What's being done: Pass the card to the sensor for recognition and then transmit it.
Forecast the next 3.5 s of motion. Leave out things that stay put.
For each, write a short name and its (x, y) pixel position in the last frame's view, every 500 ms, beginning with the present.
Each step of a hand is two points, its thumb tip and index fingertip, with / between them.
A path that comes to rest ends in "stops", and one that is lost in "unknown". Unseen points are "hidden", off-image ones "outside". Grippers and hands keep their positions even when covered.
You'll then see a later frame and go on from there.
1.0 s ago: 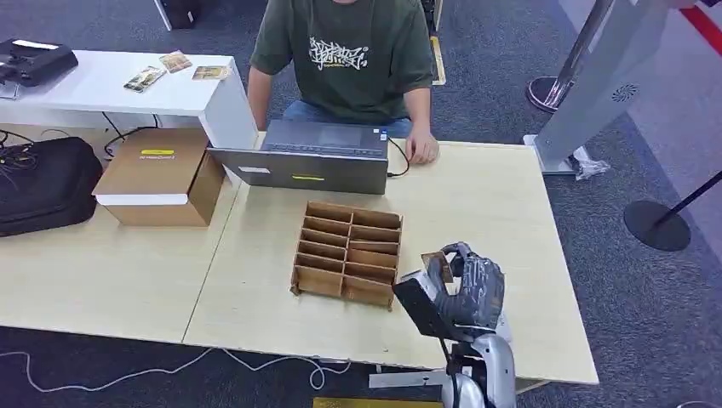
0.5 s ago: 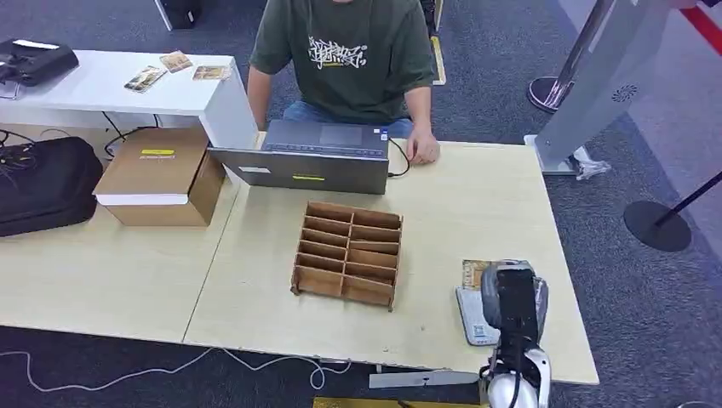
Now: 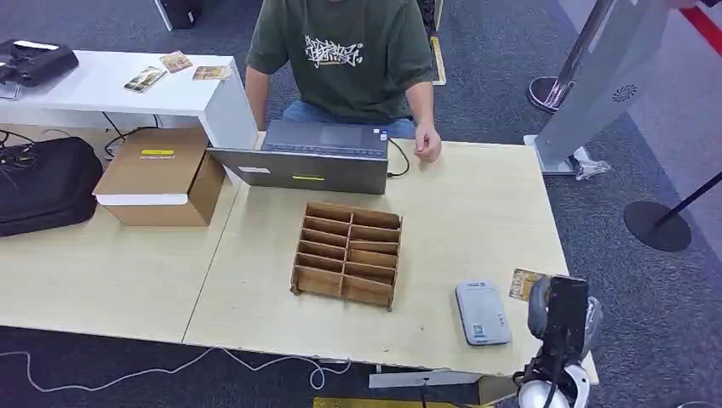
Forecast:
small yellow-brown printed card: (531, 286) (587, 285) (567, 252) (507, 189) (482, 134) hidden hidden (404, 68)
robot hand: (539, 287)/(549, 278) (594, 286)/(606, 278) (565, 245)/(578, 242) (501, 177)/(513, 171) (469, 115)/(480, 106) (437, 86)/(446, 71) (423, 91)/(431, 69) (420, 96)/(430, 61)
human hand: (419, 150)/(422, 157) (436, 137)/(431, 146) (447, 135)/(434, 143) (465, 148)/(447, 160) (467, 112)/(452, 136) (438, 79)/(428, 105) (424, 76)/(415, 98) (415, 70)/(405, 74)

